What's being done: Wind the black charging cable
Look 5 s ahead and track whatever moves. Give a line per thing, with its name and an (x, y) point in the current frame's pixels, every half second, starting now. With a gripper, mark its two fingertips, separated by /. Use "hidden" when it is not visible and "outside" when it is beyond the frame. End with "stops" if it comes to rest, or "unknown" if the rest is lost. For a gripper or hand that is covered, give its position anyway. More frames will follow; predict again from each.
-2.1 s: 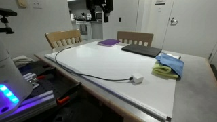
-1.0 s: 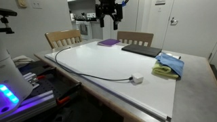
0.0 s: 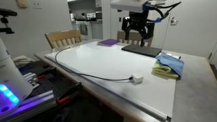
black charging cable: (83, 69) (83, 69) (83, 69) (83, 69) (83, 69) (83, 69) (83, 69) (83, 69) (82, 68) (80, 67) (77, 65)
white charger block: (137, 78) (137, 78) (137, 78) (137, 78) (137, 78) (137, 78) (137, 78) (136, 76) (130, 68) (122, 62) (112, 57)
gripper: (142, 45)/(127, 40) (150, 63)/(135, 55) (149, 63)/(133, 56) (148, 70)/(134, 63) (148, 77)/(134, 69) (145, 80)/(132, 71) (144, 81)/(135, 75) (141, 78)/(133, 75) (136, 70)/(128, 68) (126, 60)/(119, 59) (115, 56)/(109, 56)

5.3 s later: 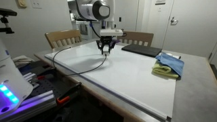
black charging cable: (76, 65) (75, 64) (75, 64) (77, 61) (77, 59) stops
white charger block: (106, 54) (102, 50) (103, 49) (105, 47) (100, 47) (96, 49) (94, 50) (93, 50) (90, 51) (87, 52) (86, 52)
gripper: (109, 53)/(103, 54) (104, 50)/(99, 51) (105, 49)/(99, 50) (107, 47)/(103, 48) (101, 47)/(98, 48) (96, 50)/(94, 51) (93, 50)/(92, 51) (93, 50)/(91, 51) (90, 50)/(89, 51) (86, 51)/(86, 52) (89, 47)/(86, 49)

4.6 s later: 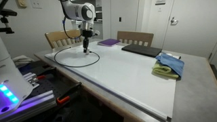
gripper: (86, 51)/(85, 52) (91, 45)/(87, 47) (98, 36)/(91, 37) (95, 37)/(88, 38) (86, 40)/(78, 40) (85, 40)/(76, 41) (83, 40)/(74, 41) (80, 40)/(71, 42) (77, 44)/(68, 45) (75, 45)/(67, 46) (72, 44)/(64, 45)

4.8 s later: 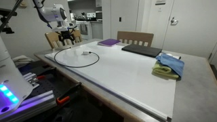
gripper: (73, 44)/(65, 45) (72, 44)/(65, 45) (72, 46)/(65, 45) (72, 47)/(65, 46) (71, 48)/(64, 46) (70, 48)/(63, 46) (70, 47)/(67, 47) (69, 47)/(69, 47) (74, 47)/(73, 47) (79, 42)/(78, 42) (83, 41)/(83, 41)

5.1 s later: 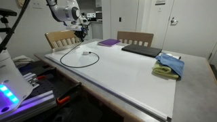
black charging cable: (79, 58) (80, 57) (81, 57) (82, 57) (84, 57) (86, 57) (88, 57) (90, 57) (92, 56) (92, 56) (88, 56)
gripper: (83, 41)/(83, 41) (87, 42)/(87, 42) (92, 44)/(91, 44) (96, 46)/(96, 46) (102, 48)/(103, 48) (108, 49)/(109, 49) (110, 49)/(111, 49) (112, 50)/(113, 50) (119, 52)/(120, 52) (121, 53)/(122, 53) (107, 55)/(108, 55)

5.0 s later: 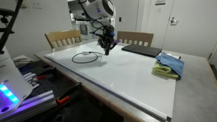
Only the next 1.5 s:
gripper: (107, 55)/(108, 55) (98, 60)/(99, 60) (93, 62)/(100, 63) (95, 50)/(107, 51)

